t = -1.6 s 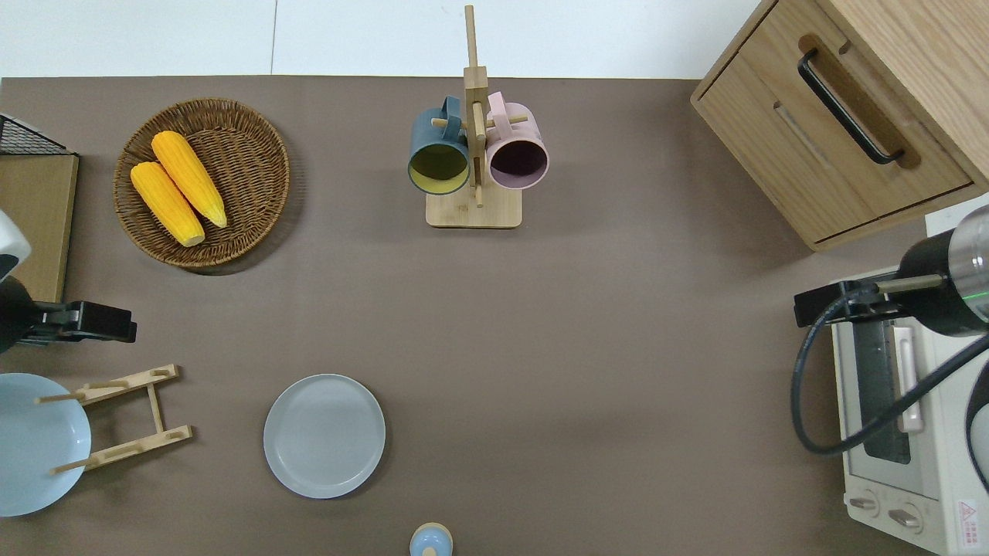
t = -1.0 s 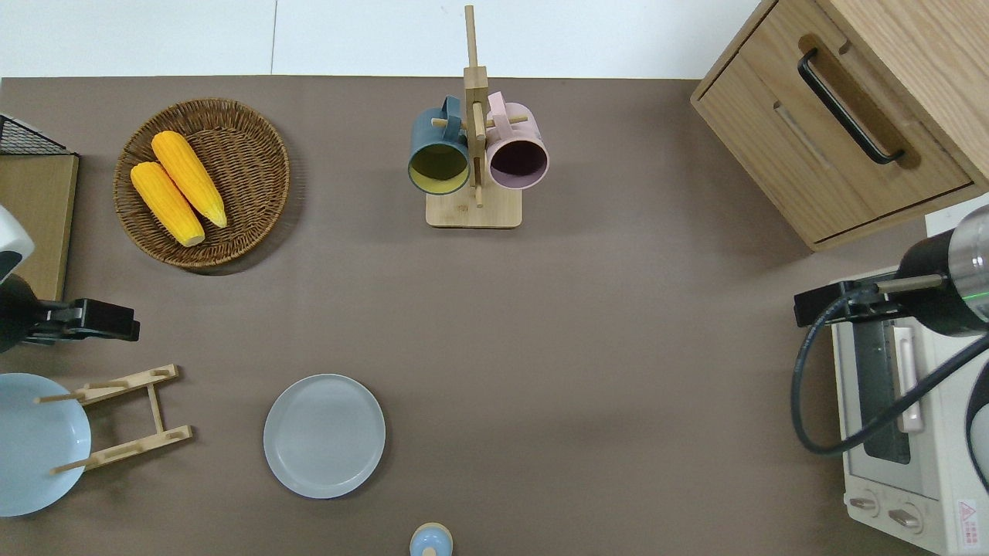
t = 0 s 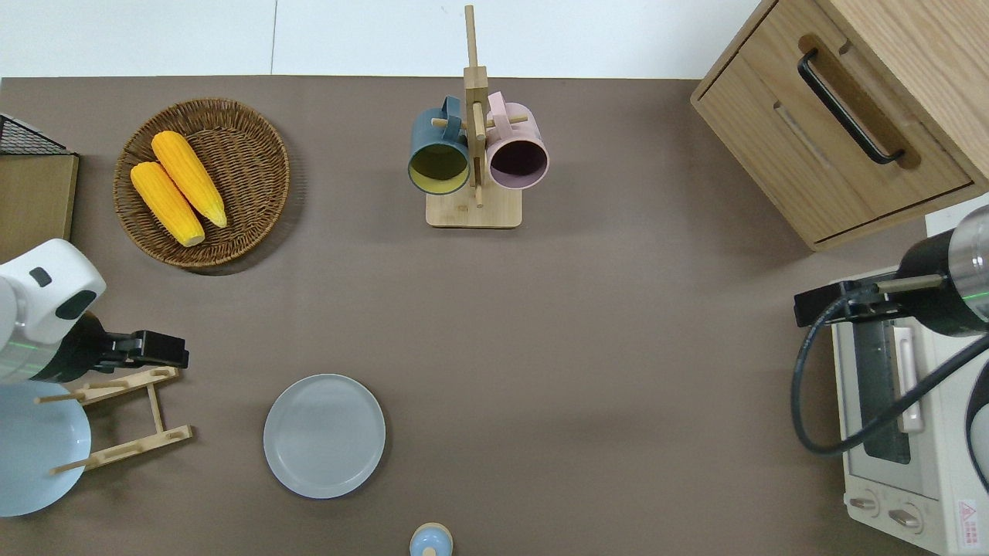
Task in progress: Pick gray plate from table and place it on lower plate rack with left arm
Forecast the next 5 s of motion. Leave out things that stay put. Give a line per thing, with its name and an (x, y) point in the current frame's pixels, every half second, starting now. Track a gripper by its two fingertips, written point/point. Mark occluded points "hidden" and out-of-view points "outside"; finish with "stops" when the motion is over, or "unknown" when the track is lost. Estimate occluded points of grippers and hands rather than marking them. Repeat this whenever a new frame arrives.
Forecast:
robot's left gripper: (180, 356)/(111, 362) (210, 385)/(145, 390) (243, 405)/(182, 407) (272, 420)/(215, 420) (281, 424)/(225, 423) (291, 426)/(236, 424) (298, 426)/(245, 423) (303, 425)/(257, 423) (291, 422)/(279, 421) stops

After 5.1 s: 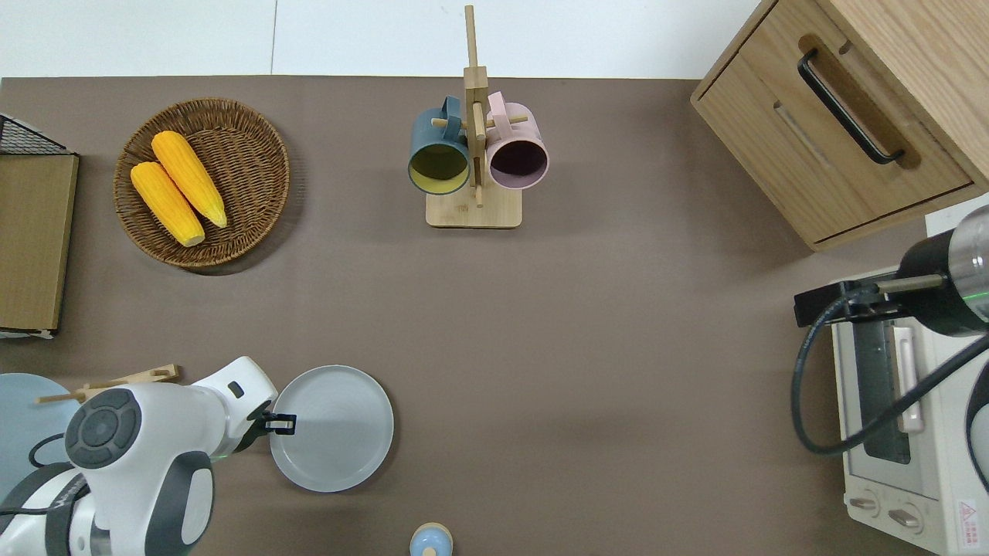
gray plate: (332, 428) (318, 415) (282, 411) (245, 407) (212, 406) (169, 415) (101, 429) (62, 436) (62, 432) hidden hidden
robot's left gripper: (281, 423)/(278, 423) (261, 413)/(259, 413) (239, 411)/(236, 411) (190, 405)/(187, 405) (136, 405)/(133, 405) (50, 422)/(46, 422) outside outside outside (25, 437)/(21, 438) (40, 437)/(36, 438)

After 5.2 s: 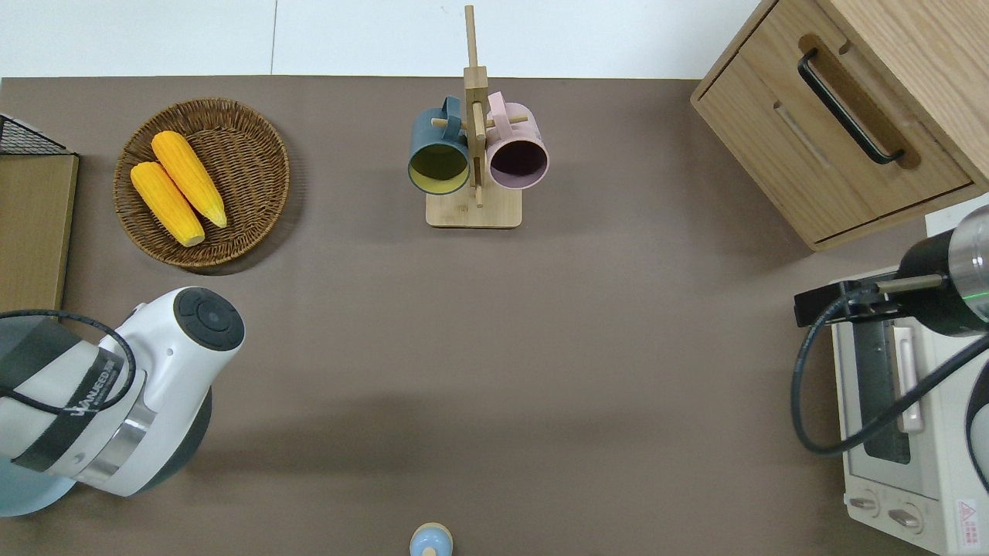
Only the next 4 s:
robot's left gripper: (48, 438)/(44, 439) (61, 433)/(46, 436) (96, 421)/(22, 439) (103, 407)/(20, 429) (131, 374)/(42, 399) (179, 359)/(92, 376) (195, 341)/(114, 340) (179, 331)/(99, 318) (178, 329)/(97, 316)

